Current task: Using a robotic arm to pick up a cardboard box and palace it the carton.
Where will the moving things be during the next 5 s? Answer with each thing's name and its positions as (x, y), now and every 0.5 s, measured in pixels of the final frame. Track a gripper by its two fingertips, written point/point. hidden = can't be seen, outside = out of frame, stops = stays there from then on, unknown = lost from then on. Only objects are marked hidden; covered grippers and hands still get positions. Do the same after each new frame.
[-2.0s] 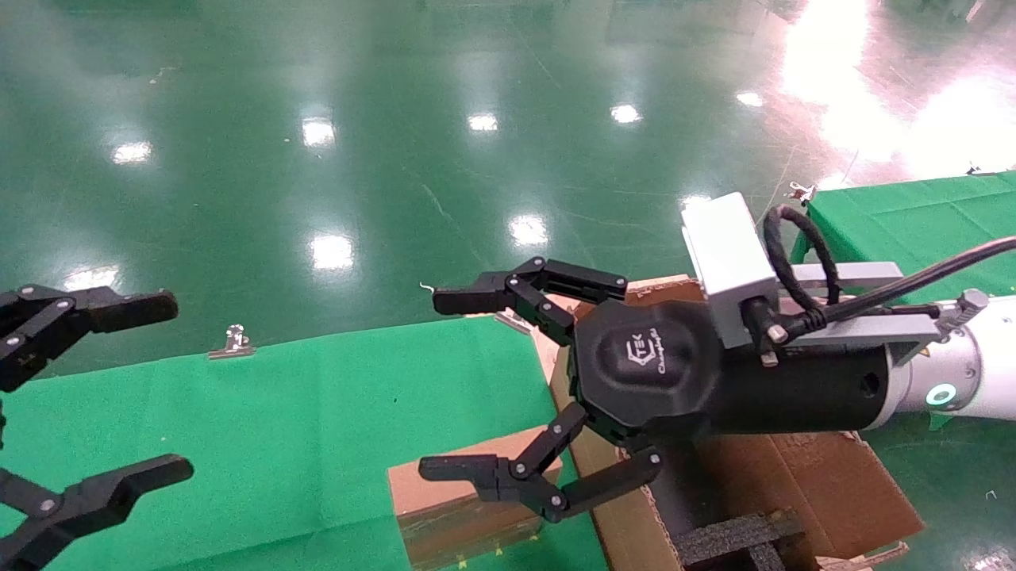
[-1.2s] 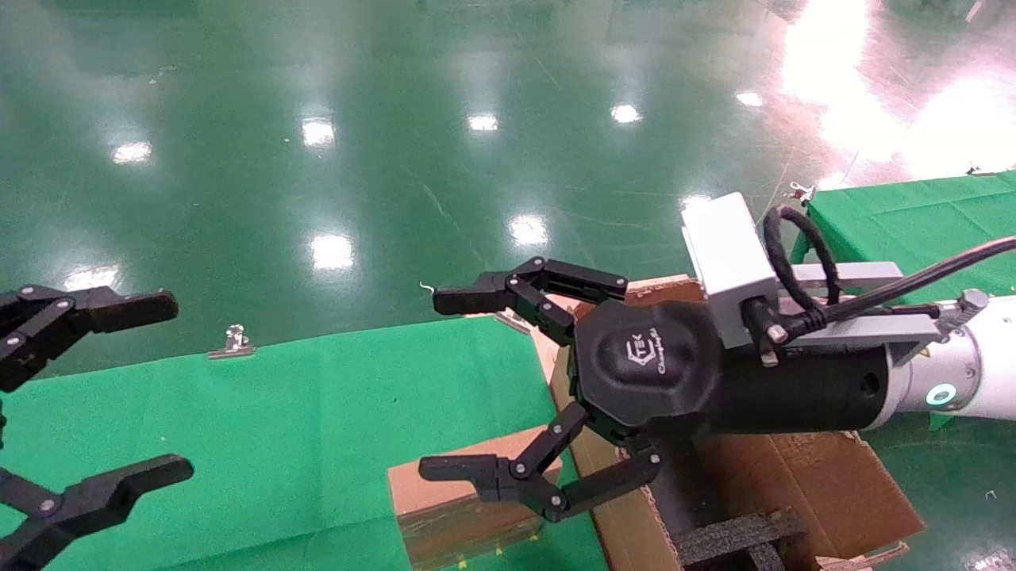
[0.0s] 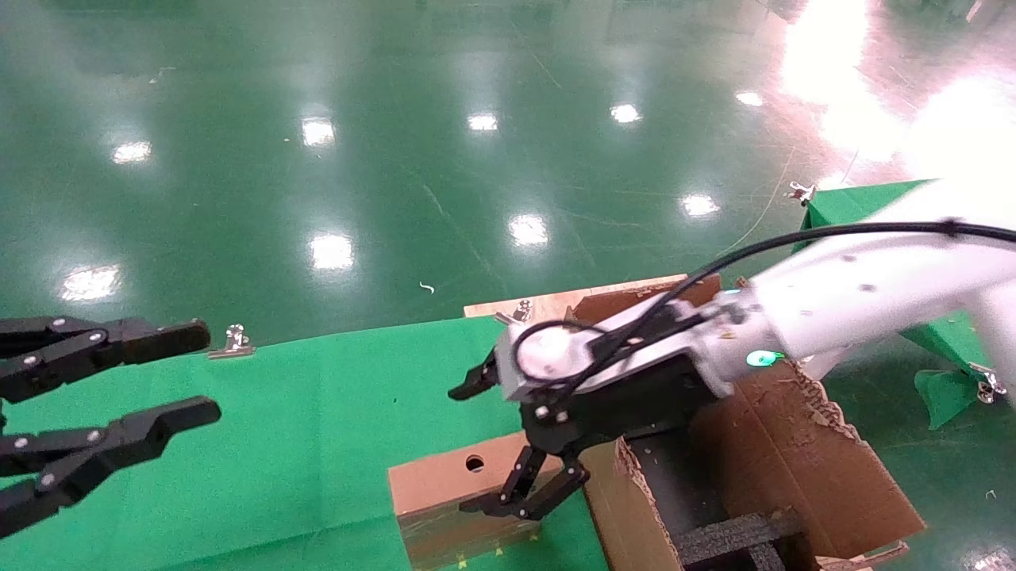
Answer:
small cardboard box: (473, 498) (473, 498) (473, 498) (473, 498) (474, 479) (478, 385) (483, 290) (560, 281) (686, 330) (741, 366) (741, 363)
robot's left gripper: (86, 436)/(77, 354) (94, 404)/(91, 377) (94, 396)/(92, 384) (92, 416)/(86, 367) (77, 454)/(66, 343) (60, 479)/(48, 332) stops
robot's right gripper: (461, 499)/(449, 412) (492, 506)/(467, 433) (515, 505)/(484, 438) (512, 504)/(483, 440) (503, 497)/(483, 452) (490, 460)/(482, 438) (493, 298)/(489, 279) (583, 231)/(582, 212) (724, 292)/(726, 275) (759, 348)/(762, 332) (762, 342)/(770, 331)

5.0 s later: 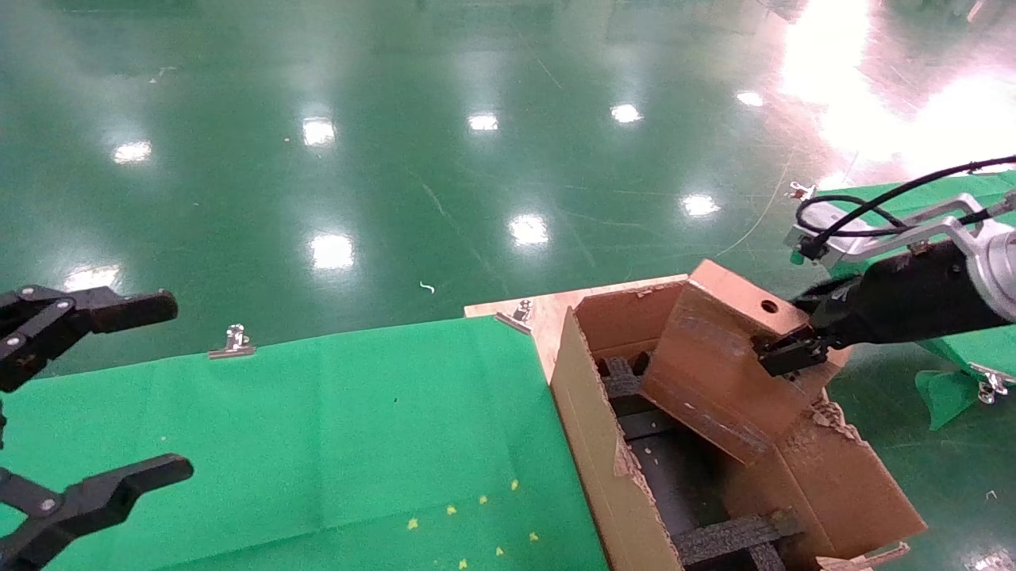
small cardboard box: (741, 363) (795, 385) (787, 389) (786, 392) (775, 401) (763, 413) (752, 432) (743, 446) (740, 454) stops
robot's right gripper: (762, 342)/(770, 331) (796, 357)/(808, 352) (796, 358)/(808, 354) (805, 357)/(818, 353) (788, 372)/(800, 369) (768, 387)/(780, 384) (748, 409)/(759, 406) (738, 433)/(748, 430) (735, 445)/(745, 442) (735, 448)/(752, 443) (731, 442)/(765, 431)

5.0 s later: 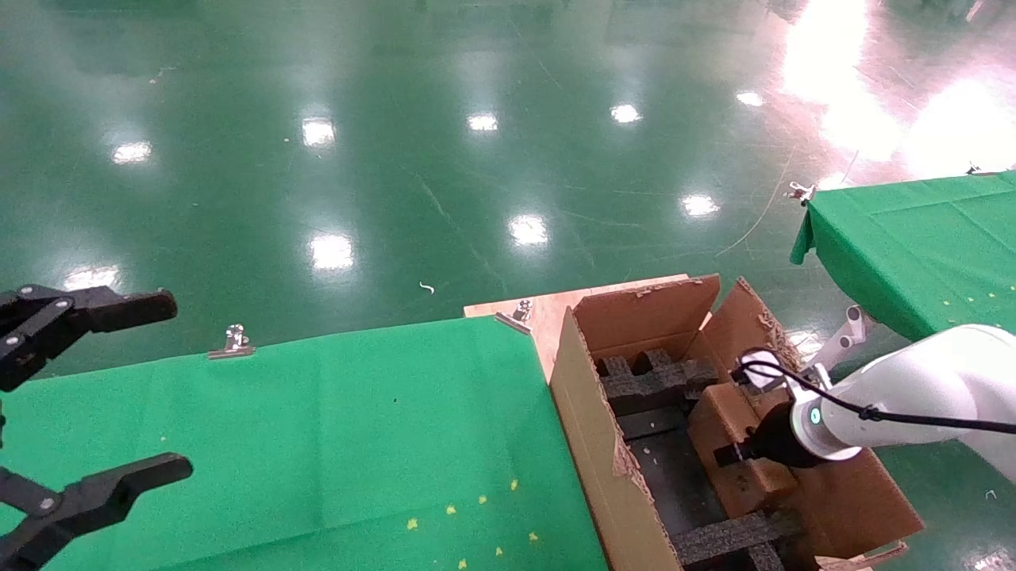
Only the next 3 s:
robot's right gripper: (731, 442)/(765, 431) (683, 353)/(731, 336) (576, 259)/(627, 240) (551, 271)/(600, 249) (504, 327)/(546, 292) (457, 379)/(490, 323) (425, 424)/(444, 334)

